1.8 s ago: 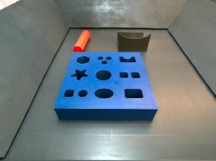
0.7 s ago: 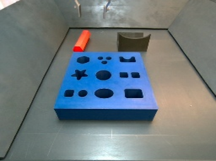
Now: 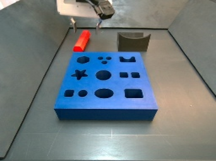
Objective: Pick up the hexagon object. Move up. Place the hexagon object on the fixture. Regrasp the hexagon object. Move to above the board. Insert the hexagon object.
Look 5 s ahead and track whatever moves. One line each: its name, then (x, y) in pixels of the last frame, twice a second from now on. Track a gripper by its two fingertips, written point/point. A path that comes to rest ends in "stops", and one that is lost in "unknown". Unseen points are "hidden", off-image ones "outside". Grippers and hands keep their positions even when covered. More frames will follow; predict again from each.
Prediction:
red hexagonal peg: (82, 41) (82, 41) (81, 41) (81, 40) (81, 38) (80, 30) (79, 20) (76, 6) (81, 2) (91, 1) (102, 1)
gripper: (97, 34)/(77, 33) (94, 42)/(76, 41) (87, 43)/(79, 42) (88, 42)/(79, 41) (88, 40)/(79, 40) (87, 31)/(78, 30) (87, 21)/(77, 21) (85, 7)/(75, 6) (90, 0)/(80, 0) outside outside

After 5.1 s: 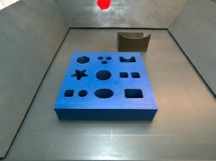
red hexagonal peg: (104, 1) (112, 1) (121, 2) (129, 2) (135, 5) (137, 16) (136, 27) (136, 32) stops
gripper: outside (120, 2)/(109, 3) (128, 4)/(117, 4) (135, 4)/(124, 4) (142, 5)/(132, 5) (140, 22)/(131, 22) (139, 36)/(131, 35) (143, 37)/(126, 36) (148, 26)/(127, 25) (151, 10)/(129, 9) outside

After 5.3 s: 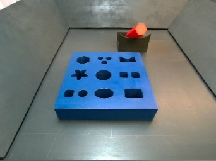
red hexagonal peg: (135, 32) (135, 32) (135, 32) (135, 32) (135, 32) (135, 32) (135, 32) (135, 32) (135, 32) (136, 26) (137, 14)
gripper: outside outside outside outside outside outside (153, 2)/(128, 2) (150, 21)/(127, 22) (143, 33)/(130, 33) (148, 22)/(138, 22) (157, 3)/(145, 2)

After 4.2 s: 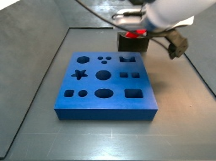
red hexagonal peg: (135, 32) (136, 21) (138, 10) (135, 1) (118, 3) (108, 4) (103, 7) (93, 11) (87, 18) (84, 30) (81, 35)
gripper: (143, 31)/(133, 32) (152, 14)/(141, 14) outside outside outside outside outside outside (98, 7)/(83, 4) (89, 21)/(75, 19) (90, 26)/(77, 23)

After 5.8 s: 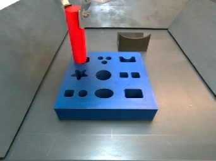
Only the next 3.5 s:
red hexagonal peg: (77, 36) (80, 37) (82, 40) (82, 46) (82, 47) (85, 45) (88, 43) (86, 43)
blue board with shaped holes: (106, 82) (107, 83) (106, 83) (103, 80) (103, 80) (106, 77) (108, 74) (107, 74)
gripper: (83, 27)/(72, 23) (88, 26)/(78, 22) (89, 37)/(79, 33) (88, 39)/(78, 36) (89, 40)/(78, 37) (92, 38)/(82, 35) stops

